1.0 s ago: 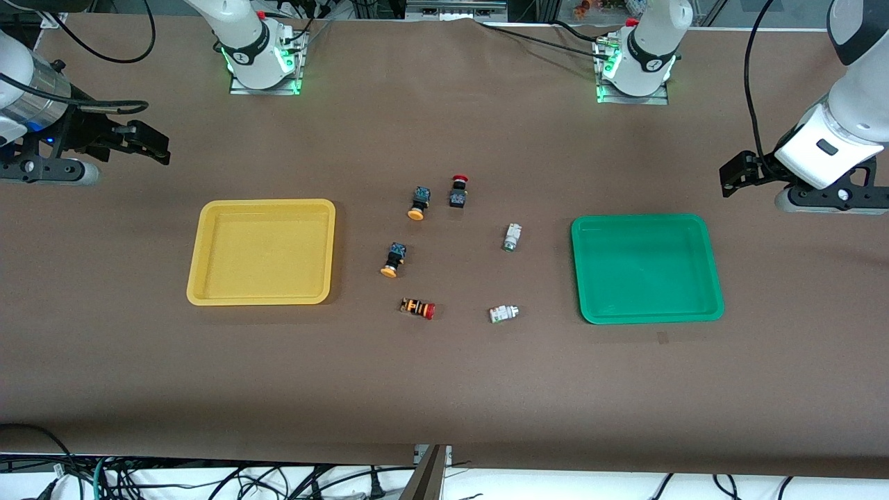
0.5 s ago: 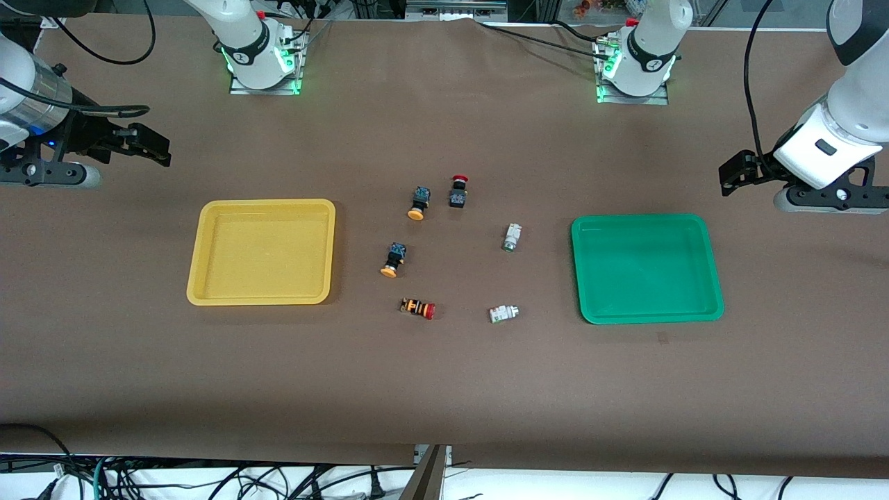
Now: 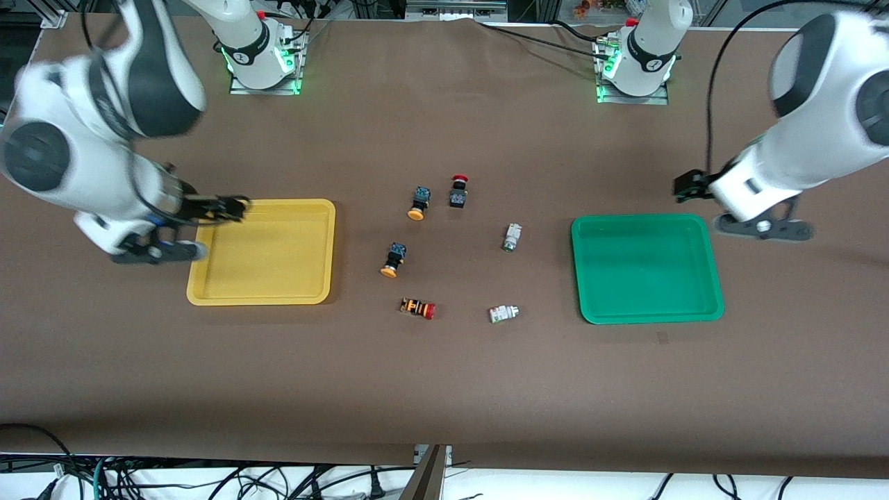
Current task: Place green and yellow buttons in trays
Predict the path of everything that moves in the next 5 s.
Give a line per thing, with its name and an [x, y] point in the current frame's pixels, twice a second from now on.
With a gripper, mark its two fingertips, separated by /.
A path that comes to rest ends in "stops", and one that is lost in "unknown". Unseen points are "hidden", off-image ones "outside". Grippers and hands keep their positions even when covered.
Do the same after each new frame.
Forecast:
yellow push button: [420, 203] [420, 203] [420, 203] [420, 203] [418, 204] [330, 243] [262, 251] [254, 251] [254, 251] [254, 251] hidden
yellow push button: [393, 260] [393, 260] [393, 260] [393, 260] [393, 260] [393, 260] [393, 260] [393, 260] [393, 260] [375, 260] [328, 261]
white-bodied green button: [513, 237] [513, 237] hidden hidden hidden hidden hidden hidden [611, 279] stops
robot's left gripper: [681, 198]/[732, 203] [543, 235]/[583, 242] [487, 223]/[521, 232] [497, 228]/[519, 234] [539, 242]/[553, 244] [610, 272]/[623, 276] [563, 287]/[601, 299] [519, 293]/[546, 325] [502, 294]/[515, 330] [495, 298]/[502, 320] [514, 302]/[519, 316]
robot's right gripper: [189, 218]/[237, 217] [317, 231]/[356, 239] [393, 198]/[428, 209] [400, 187]/[432, 197] [412, 190]/[426, 194] [337, 229]/[353, 231] [252, 240]/[268, 241] [261, 243]/[295, 248] [363, 243]/[395, 255] [386, 250]/[414, 262] [371, 256]/[386, 259]

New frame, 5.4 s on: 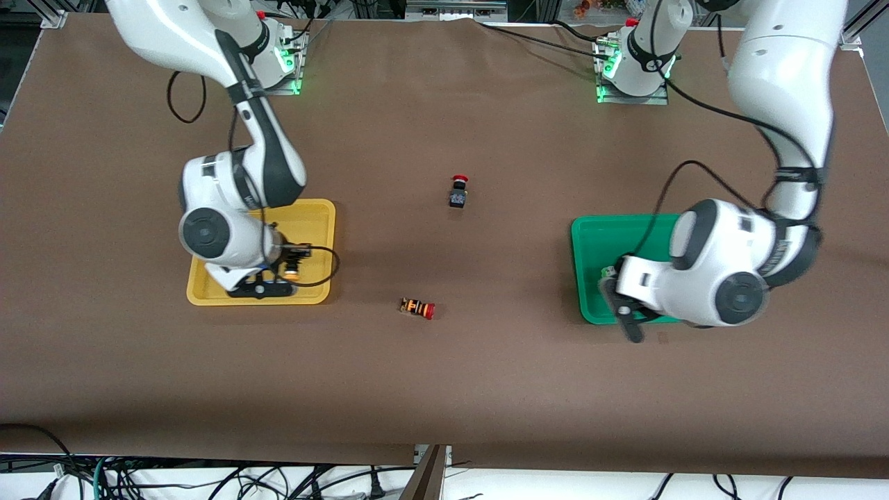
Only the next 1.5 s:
robot's left gripper: [618, 277]/[625, 290] [651, 273]/[660, 287] [675, 249]/[711, 280] [717, 205]/[772, 220]
robot's right gripper: [283, 254]/[299, 254] [265, 243]/[292, 241] [185, 226]/[233, 222] [116, 162]/[171, 159]

